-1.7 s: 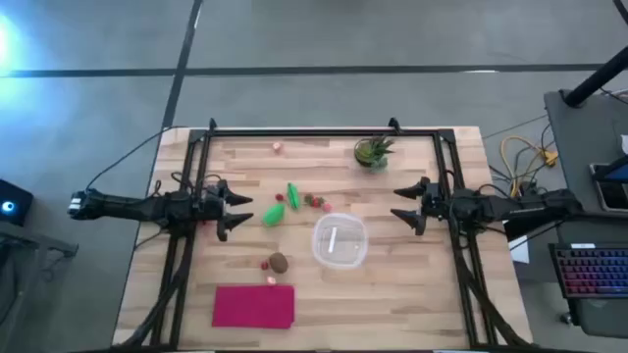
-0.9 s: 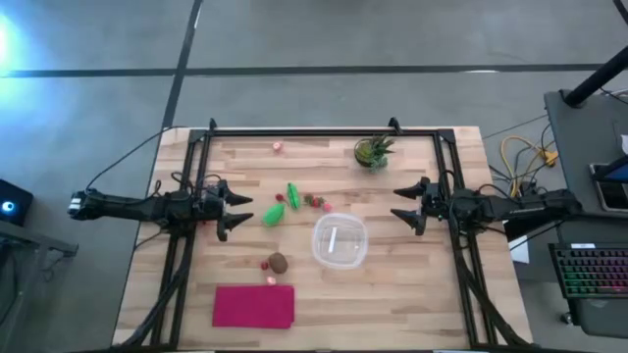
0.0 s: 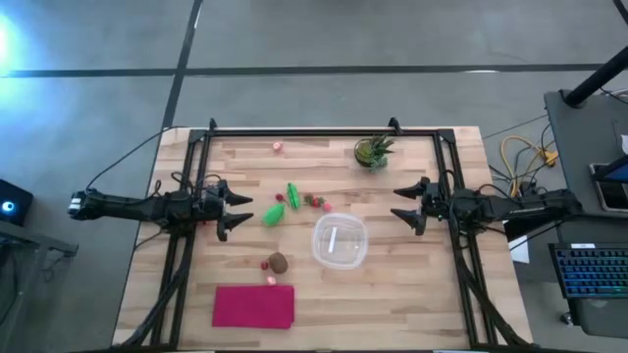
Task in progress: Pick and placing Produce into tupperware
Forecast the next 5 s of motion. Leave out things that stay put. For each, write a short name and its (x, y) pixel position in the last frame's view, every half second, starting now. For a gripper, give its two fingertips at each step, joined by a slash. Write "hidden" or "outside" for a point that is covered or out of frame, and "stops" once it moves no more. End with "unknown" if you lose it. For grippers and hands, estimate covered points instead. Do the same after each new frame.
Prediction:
robot's left gripper: (253, 203)/(254, 215) (253, 203)/(254, 215) (247, 185)/(243, 188) (244, 180)/(244, 192) (228, 199)/(229, 214) (217, 207)/(218, 221) (216, 206)/(213, 221) (222, 207)/(219, 221) (211, 215)/(210, 229) (207, 213)/(205, 227) (204, 212)/(204, 227)
robot's right gripper: (391, 209)/(393, 191) (397, 191)/(397, 180) (405, 175)/(405, 168) (405, 171)/(407, 165) (405, 169)/(408, 164) (402, 173)/(404, 168) (402, 172)/(403, 169) (401, 175)/(401, 171) (401, 174)/(401, 171) (401, 176)/(399, 175) (398, 179)/(396, 178)

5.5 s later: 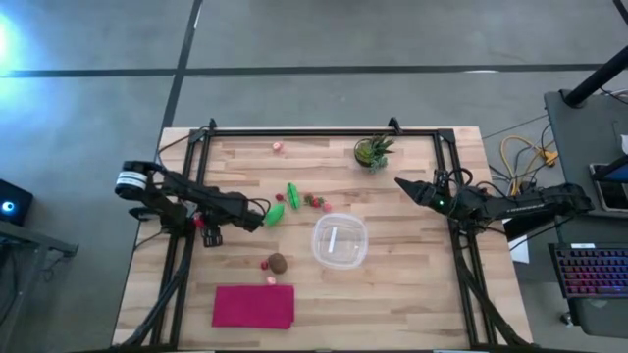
pink round fruit: (202, 219) (208, 217) (211, 216) hidden hidden (259, 221) (266, 225) (274, 230) (283, 235) stops
green oval fruit: (273, 214) (273, 214) (273, 215) (274, 215) (275, 214) (277, 215) (281, 215) (285, 214) (290, 213) stops
robot's left gripper: (203, 213)/(204, 227) (208, 211)/(209, 225) (211, 209)/(213, 227) (218, 210)/(220, 226) (239, 207)/(240, 221) (253, 212)/(253, 226) (263, 216)/(262, 230) (271, 218)/(271, 232) (278, 228)/(278, 241) (290, 229)/(288, 244) (289, 231)/(287, 245)

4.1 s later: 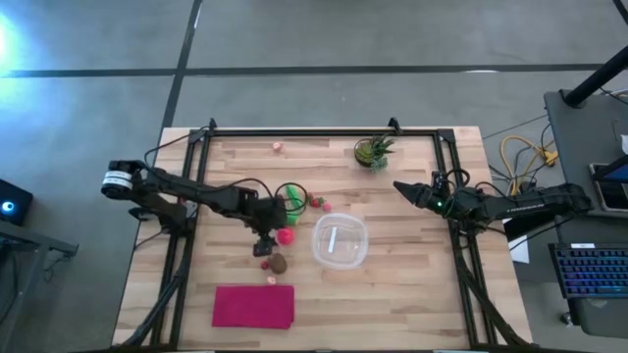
pink round fruit: (285, 236) (285, 237) (286, 238) (286, 239) (286, 240) (286, 241) (286, 241) (286, 241) (303, 229) (326, 232) (327, 231)
robot's left gripper: (279, 230)/(278, 244) (289, 230)/(287, 245) (290, 228)/(289, 243) (295, 225)/(295, 240) (290, 232)/(289, 251) (290, 231)/(288, 251) (290, 233)/(287, 253) (290, 234)/(289, 248) (308, 220)/(305, 237) (333, 222)/(328, 238) (335, 215)/(331, 235)
robot's right gripper: (394, 183)/(393, 183) (393, 186)/(392, 185) (392, 187)/(391, 187) (392, 187)/(391, 187) (389, 195)/(389, 194) (389, 196)/(389, 194) (388, 196)/(389, 195) (388, 197)/(389, 195) (388, 197)/(389, 196) (387, 203)/(387, 201) (387, 205)/(387, 202)

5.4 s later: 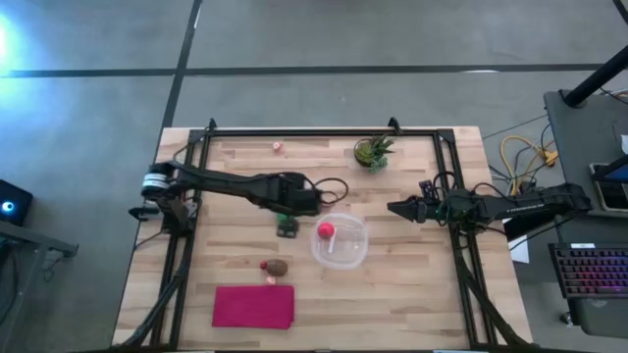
pink round fruit: (326, 230) (326, 229) (327, 227) (327, 227) (327, 227) (327, 227) (327, 227) (327, 227) (326, 232) (324, 240) (324, 245)
green oval fruit: (287, 216) (289, 217) (290, 219) (290, 219) (291, 220) (298, 211) (337, 221) (347, 227) (347, 234) (348, 246) (346, 252)
robot's left gripper: (299, 196)/(296, 218) (285, 210)/(278, 231) (293, 207)/(288, 225) (292, 213)/(288, 230) (291, 215)/(289, 228) (305, 203)/(302, 216) (348, 211)/(345, 225) (350, 221)/(347, 235) (350, 218)/(347, 233) (348, 210)/(348, 226) (297, 150)/(307, 164)

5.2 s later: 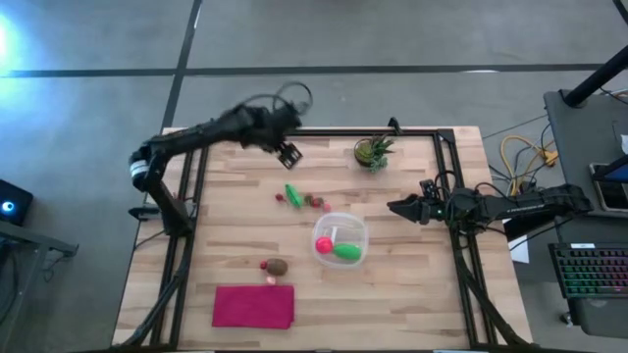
robot's left gripper: (276, 138)/(287, 149) (265, 136)/(278, 150) (270, 140)/(283, 151) (267, 142)/(282, 150) (271, 143)/(281, 149) (273, 145)/(281, 149) (273, 146)/(278, 148) (273, 150)/(277, 152) (322, 185)/(320, 190) (333, 220)/(332, 226) (326, 218)/(325, 231)

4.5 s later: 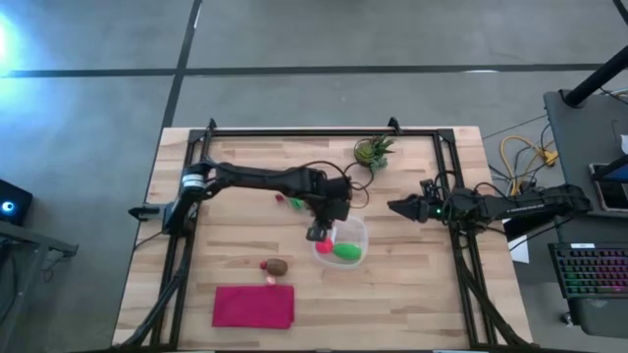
small pale pink fruit: (271, 280) (271, 280) (271, 280) hidden hidden hidden hidden hidden hidden hidden (327, 231)
robot's left gripper: (333, 220)/(332, 226) (326, 218)/(325, 231) (275, 229)/(284, 239) (262, 266)/(274, 273) (264, 283)/(277, 288) (266, 281)/(279, 285) (271, 281)/(279, 284) (276, 271)/(285, 274) (327, 220)/(331, 228) (328, 224)/(333, 233) (284, 246)/(285, 259)

